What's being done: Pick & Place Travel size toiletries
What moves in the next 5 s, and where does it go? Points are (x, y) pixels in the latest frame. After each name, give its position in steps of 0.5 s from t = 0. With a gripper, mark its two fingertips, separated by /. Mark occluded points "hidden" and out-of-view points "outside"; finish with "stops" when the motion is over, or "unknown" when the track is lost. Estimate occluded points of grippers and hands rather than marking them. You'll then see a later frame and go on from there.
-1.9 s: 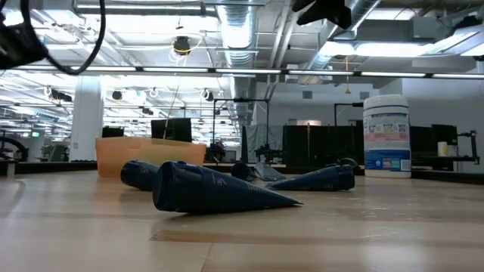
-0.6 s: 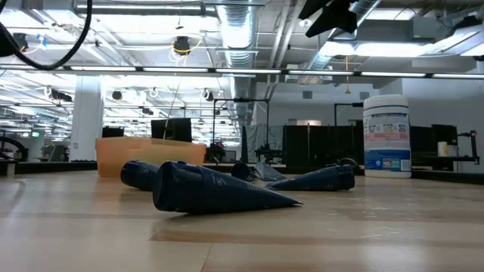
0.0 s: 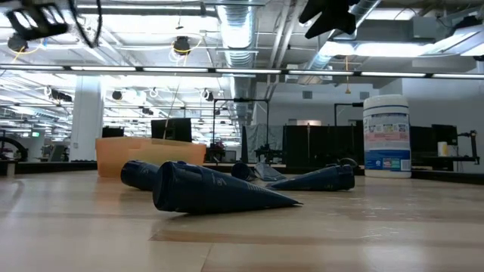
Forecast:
robot's left gripper: outside outside outside outside outside (36, 2)/outside outside outside outside outside outside
robot's right gripper: (301, 23)/(306, 37) (301, 24)/(306, 37) (301, 25)/(306, 37) (302, 25)/(306, 37) (307, 30)/(311, 41) (313, 52)/(318, 63) (324, 138)/(343, 137) (322, 165)/(349, 166) (324, 188)/(355, 189) (337, 193)/(352, 193) (339, 151)/(352, 153)

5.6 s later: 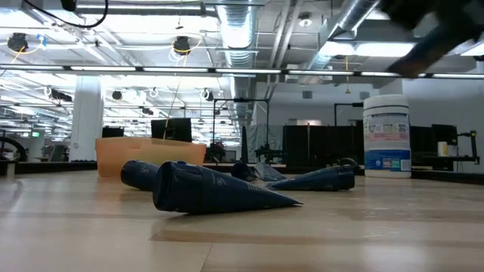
robot's left gripper: outside outside outside outside outside outside (112, 16)/outside (119, 67)/(120, 48) (123, 73)/(117, 51) (100, 42)/(92, 33) (106, 45)/(106, 44)
robot's right gripper: (460, 32)/(481, 40) outside outside outside outside (392, 83)/(401, 98) (337, 129)/(334, 140) (345, 173)/(337, 176) (337, 190)/(330, 189) (334, 191)/(330, 190) (336, 181)/(332, 181)

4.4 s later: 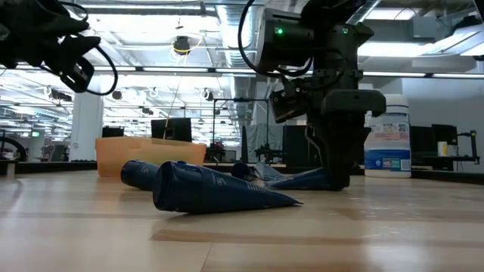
dark blue toiletry tube: (315, 180) (318, 177) (328, 140) (358, 85) hidden hidden hidden hidden hidden hidden hidden
robot's left gripper: (99, 43)/(89, 30) (104, 42)/(103, 42) (118, 60)/(118, 60) (128, 64)/(128, 63) (128, 62)/(128, 62) (128, 61)/(128, 61) (128, 60)/(128, 60) stops
robot's right gripper: (334, 191)/(330, 190) (337, 186)/(333, 185) (338, 150)/(334, 152) (407, 75)/(404, 83) outside outside outside outside outside (323, 107)/(343, 112) (255, 139)/(275, 145)

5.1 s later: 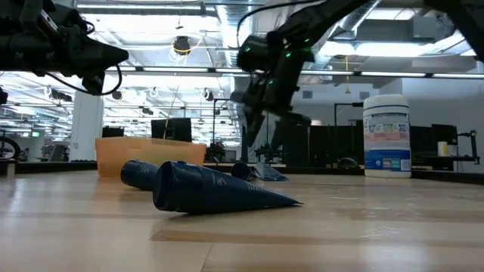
dark blue toiletry tube: (267, 172) (268, 172) (270, 171) (276, 173) (278, 173) (278, 173) (278, 173) (278, 173) (280, 174) (287, 175) (289, 151)
robot's left gripper: (128, 57)/(128, 57) (127, 52)/(127, 51) (126, 46)/(126, 45) stops
robot's right gripper: (250, 146)/(270, 151) (252, 169)/(271, 170) (261, 169)/(267, 169) (265, 162)/(265, 162) (269, 160)/(269, 160) (266, 160)/(273, 161) (263, 160)/(275, 160) (261, 159)/(272, 160) (260, 170)/(270, 171) (269, 178)/(277, 178) (273, 179)/(278, 179)

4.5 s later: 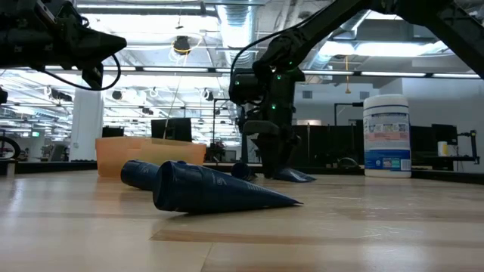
dark blue toiletry tube: (287, 175) (289, 151) (290, 128) (312, 61) hidden hidden hidden hidden hidden hidden hidden
robot's right gripper: (269, 178)/(277, 178) (273, 179)/(278, 179) (271, 131)/(277, 133) (338, 45)/(345, 51) outside outside outside outside outside (342, 106)/(369, 117) (267, 138)/(294, 151)

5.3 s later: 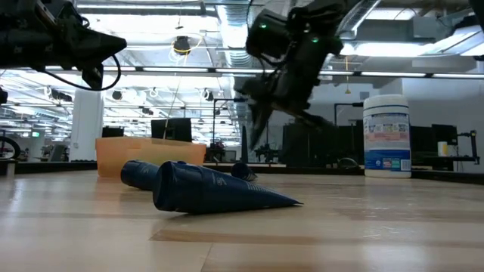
dark blue toiletry tube: (243, 172) (231, 173) (238, 174) (244, 173) (248, 171) (266, 160) (305, 134) (355, 106) (449, 63) hidden hidden
robot's right gripper: (252, 148)/(278, 159) (219, 162)/(246, 170) (242, 182)/(264, 183) (257, 185)/(268, 185) (265, 186)/(275, 186) (283, 171)/(291, 171) (315, 144)/(322, 144) (386, 107)/(393, 108) outside outside outside

